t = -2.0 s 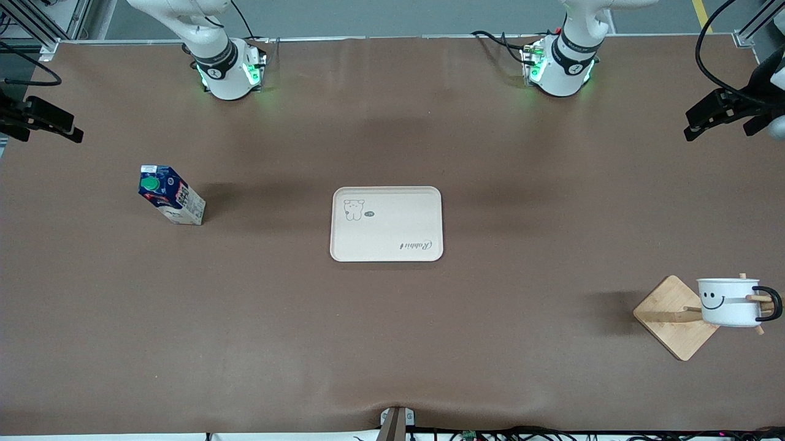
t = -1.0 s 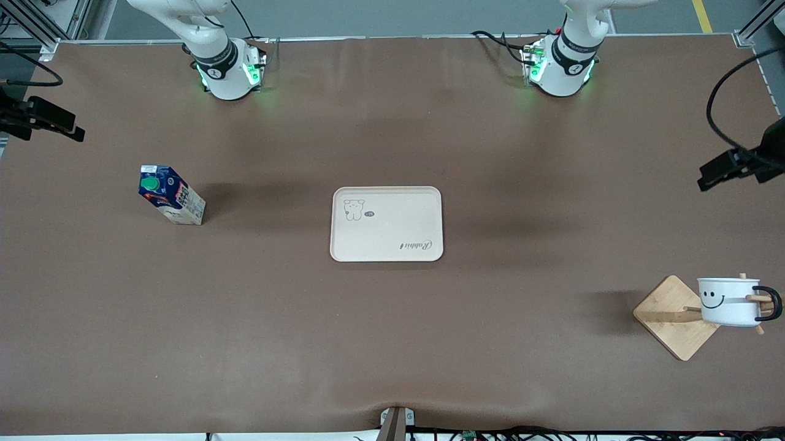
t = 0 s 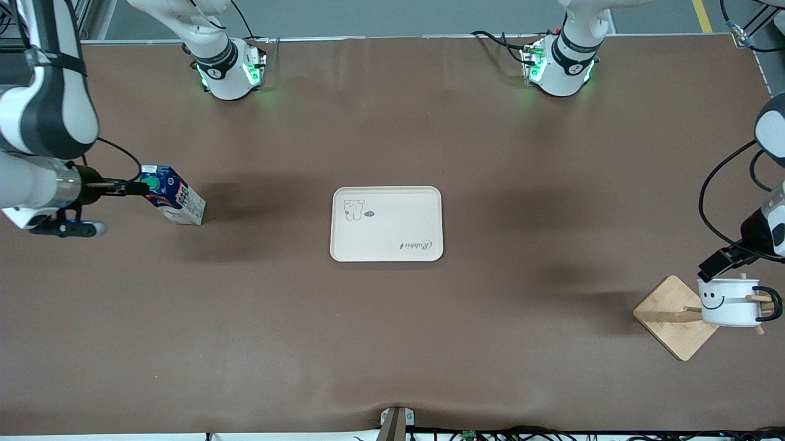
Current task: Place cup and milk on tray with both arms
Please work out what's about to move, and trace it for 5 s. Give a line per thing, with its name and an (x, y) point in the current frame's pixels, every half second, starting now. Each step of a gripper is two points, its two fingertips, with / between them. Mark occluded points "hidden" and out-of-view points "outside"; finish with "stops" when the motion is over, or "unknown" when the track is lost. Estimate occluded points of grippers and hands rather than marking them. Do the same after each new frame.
blue and white milk carton: (172, 196) (172, 196) (188, 190) (208, 183) (228, 175) (310, 186) (346, 200) (352, 203) stops
white smiley cup: (734, 303) (734, 303) (727, 303) (720, 304) (713, 305) (676, 281) (611, 262) (533, 245) (472, 230) hidden hidden
robot's left gripper: (705, 278)/(744, 261) (691, 300)/(721, 282) (695, 307)/(706, 301) (692, 310)/(696, 307) (677, 299)/(682, 297) (657, 270)/(661, 269) (595, 253)/(599, 252) (506, 234)/(509, 233) (449, 224)/(452, 223) (417, 213)/(419, 212) (408, 213)/(411, 211)
robot's right gripper: (106, 187)/(144, 189) (133, 179)/(168, 181) (139, 181)/(174, 182) (149, 172)/(175, 172) (199, 155)/(227, 155) (294, 173)/(319, 171) (329, 192)/(353, 189) (336, 195)/(363, 192) (323, 201)/(360, 198) (252, 201)/(293, 202) (116, 182)/(164, 190)

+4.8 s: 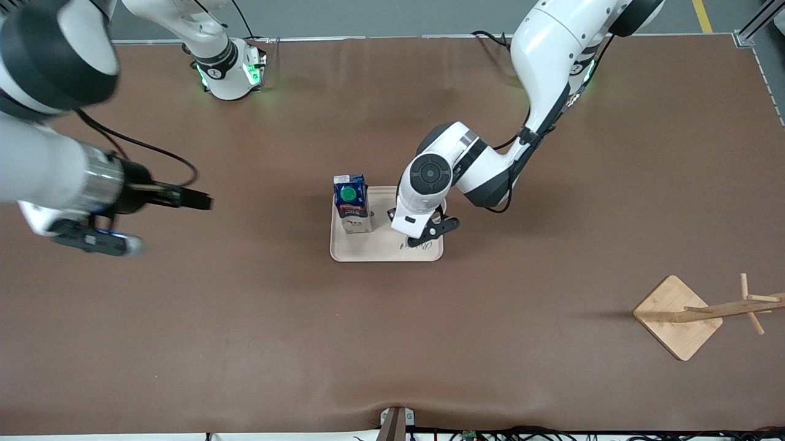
robot's left gripper: (409, 213)/(411, 212) (404, 211)/(407, 210) (398, 221)/(414, 213) (417, 235)/(452, 221) (508, 245)/(549, 233) (593, 238)/(639, 226) (644, 214)/(697, 202) (677, 184)/(734, 176) (688, 160)/(746, 154) stops
robot's right gripper: (164, 196)/(207, 203) (80, 179)/(130, 185) (70, 162)/(119, 164) (56, 161)/(106, 163) stops

